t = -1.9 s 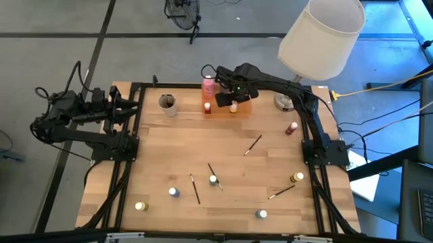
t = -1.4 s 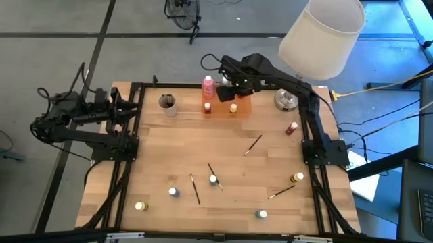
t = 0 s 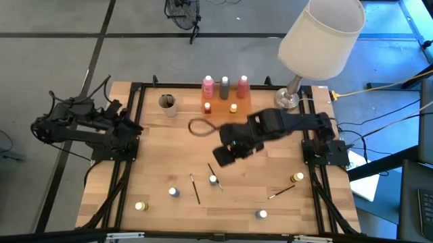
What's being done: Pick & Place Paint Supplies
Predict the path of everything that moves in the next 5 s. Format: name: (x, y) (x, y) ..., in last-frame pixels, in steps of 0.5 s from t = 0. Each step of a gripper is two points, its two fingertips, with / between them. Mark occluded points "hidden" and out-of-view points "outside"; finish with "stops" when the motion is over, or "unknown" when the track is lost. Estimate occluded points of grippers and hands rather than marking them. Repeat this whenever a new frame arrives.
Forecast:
robot's left gripper: (144, 130)/(143, 133) (154, 138)/(151, 141) (161, 135)/(158, 137) (151, 142)/(146, 144) (159, 116)/(155, 118) (177, 132)/(173, 137) (178, 131)/(176, 135) (178, 126)/(177, 130) (181, 128)/(180, 133) (182, 129)/(181, 133) (184, 131)/(183, 136)
robot's right gripper: (223, 162)/(233, 158) (236, 201)/(244, 194) (238, 205)/(243, 195) (223, 167)/(223, 155) (231, 161)/(230, 149) (251, 167)/(245, 158) (260, 169)/(253, 162) (255, 158)/(250, 152) (249, 160)/(244, 154) stops

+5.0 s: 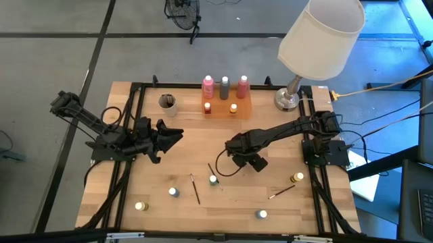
robot's left gripper: (184, 131)/(183, 136) (184, 131)/(183, 136) (184, 131)/(183, 136) (184, 132)/(184, 136) (184, 132)/(184, 136) (185, 132)/(184, 137) (185, 132)/(184, 137) (185, 134)/(185, 139) (180, 132)/(179, 138) (173, 128)/(172, 134) (172, 145)/(169, 152)
robot's right gripper: (249, 159)/(244, 154) (248, 158)/(244, 152) (249, 158)/(244, 153) (249, 159)/(244, 153) (247, 158)/(244, 155) (245, 157)/(245, 157) (245, 155)/(245, 155) (246, 155)/(246, 155) (236, 148)/(236, 148) (222, 141)/(222, 141) (195, 145)/(195, 145)

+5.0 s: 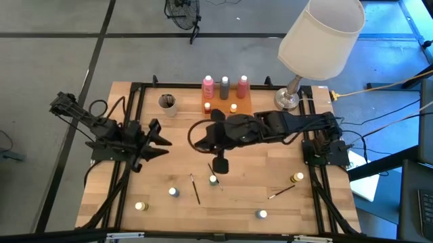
thin dark paintbrush: (198, 148) (190, 148) (187, 144) (185, 136) (184, 135) (182, 134) (182, 133) (182, 132) (183, 131) (180, 125) (176, 116)
robot's left gripper: (172, 145)/(169, 152) (175, 140)/(173, 149) (181, 139)/(178, 152) (185, 135)/(183, 148) (185, 133)/(183, 147) (191, 128)/(190, 141) (191, 127)/(190, 140) (190, 128)/(190, 141) (191, 128)/(191, 136) (192, 132)/(192, 133) (186, 125)/(186, 126)
robot's right gripper: (195, 145)/(195, 145) (185, 144)/(185, 144) (182, 140)/(182, 139) (180, 131)/(180, 131) (179, 129)/(179, 129) (177, 128)/(177, 128) (177, 128)/(177, 128) (177, 128)/(177, 128) (177, 126)/(177, 126) (179, 127)/(179, 126) (183, 134)/(183, 123)

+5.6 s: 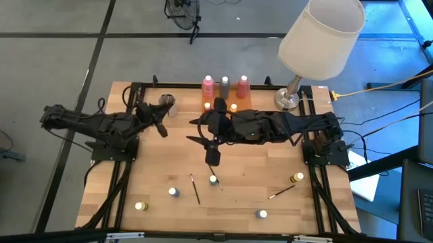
thin dark paintbrush: (172, 105) (169, 101) (167, 99) (165, 94) (165, 95) (166, 96) (167, 100) stops
robot's left gripper: (171, 104)/(172, 105) (172, 93)/(172, 93) (170, 97)/(170, 98) (167, 91)/(168, 91) (165, 91)/(166, 91) (167, 91)/(169, 92) (165, 86)/(169, 89) (166, 90)/(170, 94) (173, 112)/(175, 118) (173, 124)/(173, 130) (174, 127)/(174, 133)
robot's right gripper: (187, 137)/(190, 123) (187, 134)/(190, 122) (187, 132)/(190, 119) (186, 128)/(190, 116) (186, 130)/(189, 117) (186, 129)/(189, 117) (186, 129)/(189, 117) (186, 137)/(189, 124) (217, 174)/(218, 163) (245, 166)/(254, 159) (242, 160)/(253, 151)

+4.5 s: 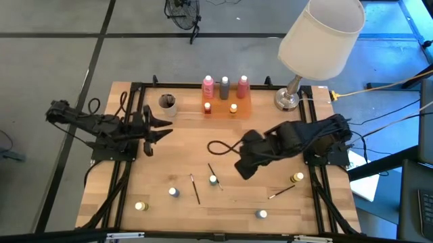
robot's left gripper: (173, 124)/(173, 130) (174, 127)/(174, 133) (174, 134)/(174, 139) (174, 133)/(174, 138) (174, 132)/(174, 138) (174, 131)/(174, 137) (174, 131)/(174, 137) (174, 133)/(174, 139) stops
robot's right gripper: (245, 166)/(254, 159) (242, 160)/(253, 151) (241, 151)/(252, 143) (246, 141)/(258, 133) (269, 143)/(281, 138) (271, 144)/(283, 138) (271, 144)/(283, 138) (271, 141)/(283, 135) (271, 136)/(283, 130) (276, 137)/(289, 133) (284, 133)/(297, 130)

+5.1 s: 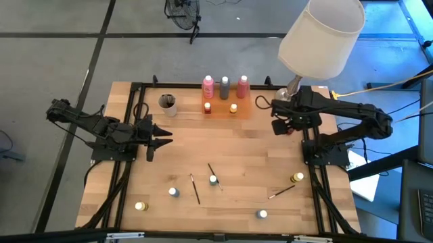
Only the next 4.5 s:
robot's right gripper: (285, 132)/(299, 129) (292, 127)/(306, 125) (290, 125)/(304, 124) (287, 128)/(300, 128) (284, 129)/(296, 129) (284, 129)/(296, 128) (287, 129)/(292, 129) (283, 131)/(288, 130) (270, 129)/(275, 128) (253, 119)/(258, 118)

